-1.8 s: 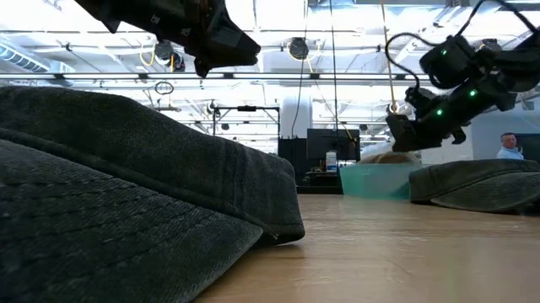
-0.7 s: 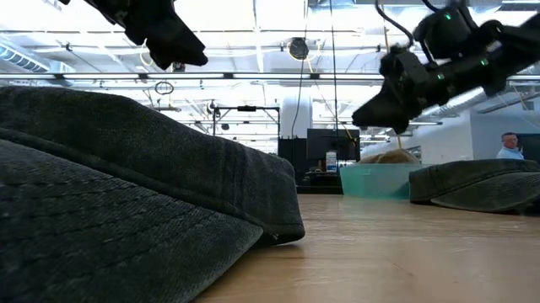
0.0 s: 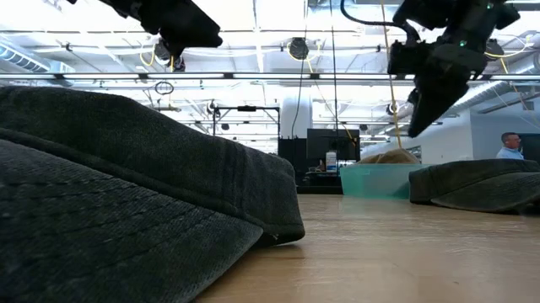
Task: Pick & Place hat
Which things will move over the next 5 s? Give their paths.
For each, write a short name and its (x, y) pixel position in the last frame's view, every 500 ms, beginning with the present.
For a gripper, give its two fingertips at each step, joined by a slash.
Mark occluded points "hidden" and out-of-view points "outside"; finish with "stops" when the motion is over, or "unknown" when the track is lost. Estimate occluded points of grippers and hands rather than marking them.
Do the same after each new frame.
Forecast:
dark grey baseball cap: (483, 186) (483, 186) (486, 186) (491, 187) (491, 187) (478, 187) (378, 164) (283, 160) (281, 169) (279, 179) (278, 181)
robot's left gripper: (224, 42)/(220, 32) (223, 39)/(219, 29) (222, 41)/(219, 30) (222, 41)/(219, 30) (220, 44)/(217, 33) (221, 47)/(218, 38) (221, 47)/(218, 38) (223, 48)/(221, 39) (229, 70)/(226, 62) (243, 56)/(240, 48) (267, 78)/(264, 72)
robot's right gripper: (414, 135)/(412, 137) (499, 141)/(487, 150) (520, 165)/(501, 165) (504, 141)/(490, 146) (532, 157)/(515, 166) (497, 173)/(490, 175) (376, 150)/(376, 150) (285, 147)/(285, 147) (275, 146)/(275, 146) (334, 136)/(330, 139) (356, 116)/(355, 119)

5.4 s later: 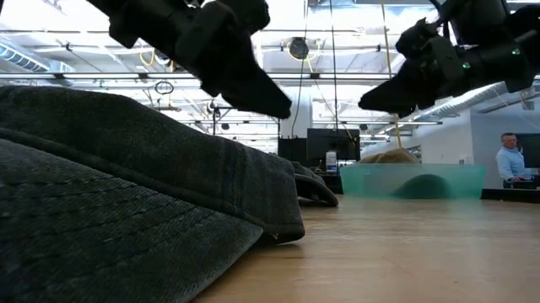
dark grey baseball cap: (278, 181) (278, 181) (277, 180) (271, 180) (266, 173) (254, 153) (215, 108) (169, 122) (152, 124) (140, 133) hidden
robot's left gripper: (291, 114)/(289, 107) (319, 162)/(320, 181) (289, 166)/(293, 191) (277, 165)/(281, 190) (273, 165)/(275, 178) (245, 129)/(245, 132) (207, 73)/(208, 74) (159, 96)/(159, 96) (143, 95)/(144, 96) (137, 103)/(138, 107) (140, 103)/(142, 108)
robot's right gripper: (360, 103)/(359, 107) (363, 110)/(361, 113) (354, 93)/(354, 94) (356, 100)/(356, 102) (357, 103)/(357, 105) (359, 109)/(359, 111) (362, 113)/(361, 116) (364, 117)/(363, 120) stops

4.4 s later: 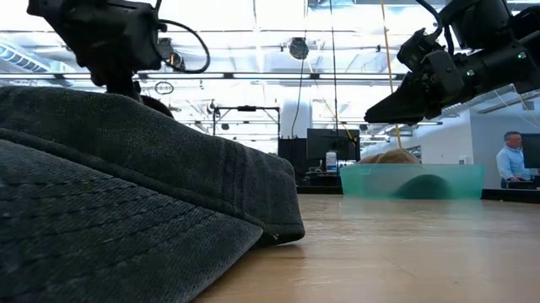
robot's left gripper: (136, 101)/(137, 106) (140, 104)/(141, 108) (140, 100)/(144, 111) (147, 99)/(153, 110) (152, 133)/(160, 137) (160, 123)/(165, 123) (139, 129)/(147, 131) (129, 145)/(138, 148) (123, 145)/(130, 150) (129, 152)/(135, 157) (134, 150)/(144, 154)
robot's right gripper: (366, 117)/(365, 120) (366, 117)/(365, 120) (366, 117)/(365, 120) (366, 117)/(365, 120) (368, 120)/(367, 123) (366, 117)/(366, 120) (355, 92)/(355, 95) (354, 94)/(354, 97) (359, 104)/(358, 107) stops

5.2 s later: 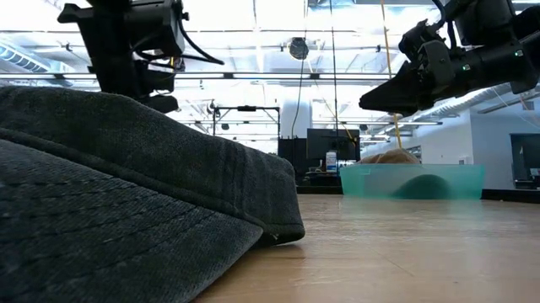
robot's left gripper: (138, 150)/(148, 153) (139, 150)/(150, 153) (140, 167)/(154, 171) (140, 167)/(151, 172) (143, 171)/(145, 171) (190, 147)/(190, 147) (228, 117)/(228, 117) (238, 107)/(238, 106) (244, 96)/(245, 95) (256, 83)/(257, 83) (260, 85)/(260, 84)
robot's right gripper: (360, 103)/(359, 106) (359, 99)/(358, 102) (356, 97)/(356, 100) (356, 97)/(356, 99) (357, 98)/(356, 100) (357, 98)/(356, 101) (366, 68)/(360, 72) (323, 66)/(317, 62) (269, 71)/(270, 55) (274, 81)/(276, 64) (277, 81)/(280, 70)

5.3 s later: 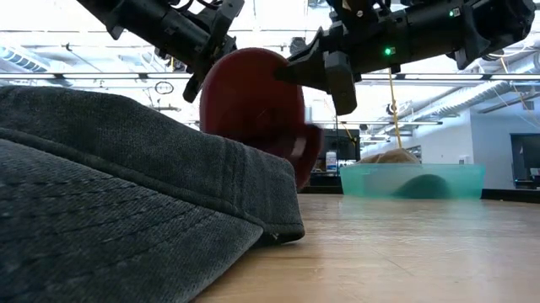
red baseball cap: (257, 122) (270, 131) (302, 115) (333, 105) (360, 109) (381, 109) (378, 99) (386, 121) (394, 138) (392, 147) (389, 156)
robot's left gripper: (259, 85)/(260, 83) (260, 84)/(261, 83) (248, 39)/(249, 37) (241, 32)/(242, 30) (241, 31)/(242, 30) (241, 32)/(242, 30) (241, 32)/(242, 30) (241, 32)/(242, 30) (241, 33)/(242, 31) (241, 33)/(242, 31) (238, 39)/(239, 37)
robot's right gripper: (278, 82)/(279, 79) (284, 85)/(284, 85) (321, 70)/(321, 69) (373, 30)/(374, 30) (385, 48)/(386, 47) (389, 72)/(389, 72) (389, 51)/(389, 51) (395, 87)/(395, 87) (413, 114)/(414, 112) (418, 127)/(420, 125) (411, 114)/(418, 107)

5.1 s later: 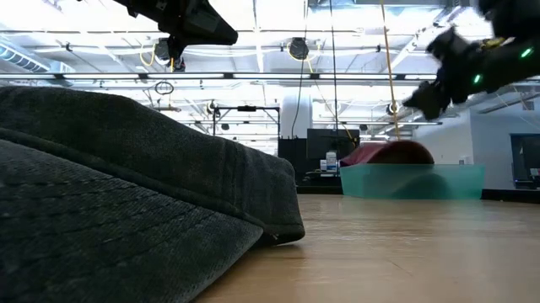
robot's left gripper: (238, 40)/(239, 38) (240, 35)/(241, 33) (243, 41)/(244, 39) (248, 36)/(248, 34) (246, 38)/(247, 36) (245, 36)/(246, 34) (245, 35)/(245, 33) outside outside (231, 3)/(231, 1) (228, 13)/(228, 11)
robot's right gripper: (405, 103)/(413, 97) (398, 80)/(405, 79) (377, 127)/(381, 127) (381, 157)/(384, 157) (402, 146)/(403, 146) (428, 165)/(429, 165) (408, 142)/(409, 142) (397, 111)/(398, 111) (406, 168)/(408, 168) (407, 172)/(408, 172) (396, 144)/(397, 144)

